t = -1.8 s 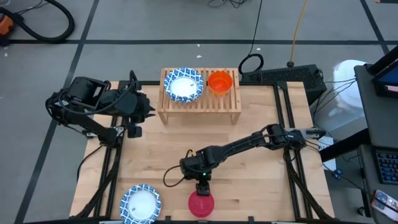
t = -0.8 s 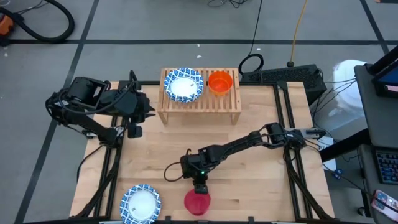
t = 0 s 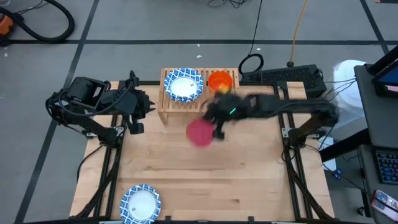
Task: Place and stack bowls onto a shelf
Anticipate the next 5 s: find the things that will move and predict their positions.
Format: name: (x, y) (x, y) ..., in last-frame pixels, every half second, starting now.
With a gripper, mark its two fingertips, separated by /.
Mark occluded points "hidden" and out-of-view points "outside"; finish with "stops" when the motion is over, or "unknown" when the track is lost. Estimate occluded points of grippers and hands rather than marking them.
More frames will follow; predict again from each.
pink plastic bowl: (200, 133) (223, 72) (222, 75) (222, 78) (222, 82) (222, 82) (222, 82) (222, 83) stops
robot's left gripper: (154, 104)/(155, 109) (153, 96)/(154, 100) (152, 87)/(153, 91) (151, 86)/(152, 90) (151, 86)/(152, 90) (151, 86)/(152, 90) (151, 86)/(152, 90) (151, 86)/(152, 90) (151, 86)/(152, 90) (151, 84)/(152, 89) (146, 75)/(148, 78)
robot's right gripper: (201, 120)/(201, 120) (231, 60)/(231, 60) (226, 59)/(226, 59) (228, 66)/(228, 66) (227, 71)/(227, 71) (224, 71)/(225, 68) (221, 65)/(224, 60) (221, 64)/(221, 64) (220, 67)/(220, 67) (238, 55)/(238, 55) (252, 55)/(252, 55)

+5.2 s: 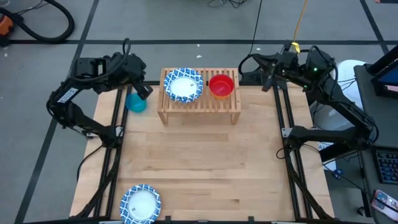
robot's left gripper: (144, 73)/(145, 73) (134, 62)/(136, 64) (133, 84)/(137, 86) (123, 101)/(128, 101) (132, 104)/(135, 102) (131, 113)/(134, 111) (132, 112)/(135, 109) (133, 110)/(135, 108) (132, 113)/(135, 111) (134, 111)/(137, 109) (134, 109)/(136, 106)

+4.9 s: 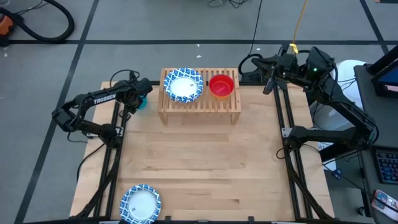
teal plastic bowl: (136, 100) (136, 100) (136, 100) (137, 101) (137, 101) (140, 102) (136, 94) (130, 86) (151, 81) (179, 77) (206, 73)
robot's left gripper: (134, 109)/(136, 106) (133, 109)/(135, 106) (133, 109)/(135, 106) (134, 111)/(136, 108) (132, 110)/(135, 108) (132, 109)/(132, 108) (128, 99)/(128, 99) (119, 90)/(120, 90) (123, 72)/(123, 72) (162, 64)/(162, 64) (197, 64)/(197, 64)
robot's right gripper: (253, 58)/(253, 58) (252, 59)/(252, 59) (252, 59)/(252, 59) (252, 60)/(252, 60) (252, 60)/(252, 60) (252, 60)/(252, 60) (251, 61)/(251, 61) (254, 61)/(254, 61) (261, 63)/(261, 63) (269, 63)/(269, 63) (276, 63)/(276, 63)

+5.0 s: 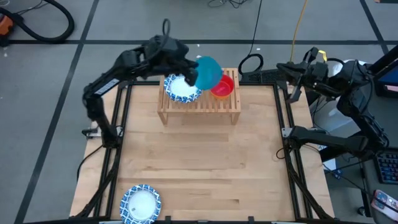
teal plastic bowl: (206, 73) (217, 69) (220, 76) (218, 80) (219, 83) stops
robot's left gripper: (197, 64)/(197, 64) (208, 61)/(208, 61) (212, 70)/(212, 70) (210, 73)/(210, 73) (210, 74)/(213, 77) (194, 66)/(196, 69) (159, 67)/(162, 71) (155, 72)/(158, 76) (156, 75)/(159, 78) (162, 95)/(163, 100) (143, 141)/(144, 145)
robot's right gripper: (276, 63)/(276, 63) (275, 64)/(275, 64) (275, 65)/(275, 65) (275, 65)/(275, 65) (276, 64)/(276, 64) (269, 69)/(269, 69) (226, 87)/(226, 87) (194, 123)/(194, 123) (183, 151)/(182, 147) (181, 148)/(180, 143) (187, 142)/(186, 136)

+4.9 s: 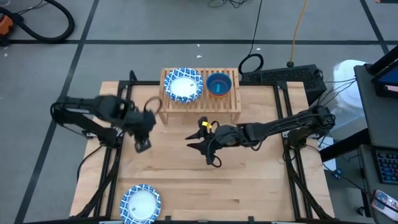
blue patterned paper bowl: (141, 205) (141, 205) (141, 205) (141, 205) (141, 205) (144, 208) (148, 210) (149, 211) stops
robot's left gripper: (148, 133)/(149, 137) (139, 173)/(140, 177) (134, 179)/(136, 182) (132, 185)/(134, 188) (133, 185)/(135, 188) (135, 190)/(137, 193) (136, 196)/(137, 200) (135, 196)/(137, 199) (136, 195)/(138, 198) (138, 199)/(140, 201) (137, 200)/(139, 203)
robot's right gripper: (187, 143)/(186, 138) (187, 138)/(187, 133) (187, 138)/(187, 133) (187, 135)/(187, 130) (187, 134)/(187, 128) (187, 134)/(187, 128) (187, 133)/(186, 128) (187, 133)/(186, 128) (187, 133)/(186, 128) (187, 132)/(186, 126) (189, 129)/(188, 123)

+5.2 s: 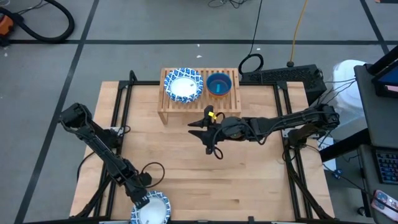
blue patterned paper bowl: (151, 211) (149, 213) (146, 213) (151, 205) (160, 188) (164, 161) (172, 113) (178, 90) (181, 87) (184, 85) (185, 85)
robot's left gripper: (137, 199)/(139, 202) (140, 198)/(142, 201) (142, 202)/(142, 202) (148, 193)/(148, 193) (155, 171)/(155, 171) (151, 147)/(151, 147) (155, 101)/(155, 101) (164, 67)/(164, 67) (169, 68)/(169, 68) stops
robot's right gripper: (189, 129)/(188, 123) (189, 129)/(188, 123) (188, 128)/(188, 123) (188, 128)/(188, 123) (190, 125)/(191, 120) (204, 117)/(205, 111) (229, 111)/(230, 104) (251, 90)/(254, 84) (258, 87)/(261, 81) stops

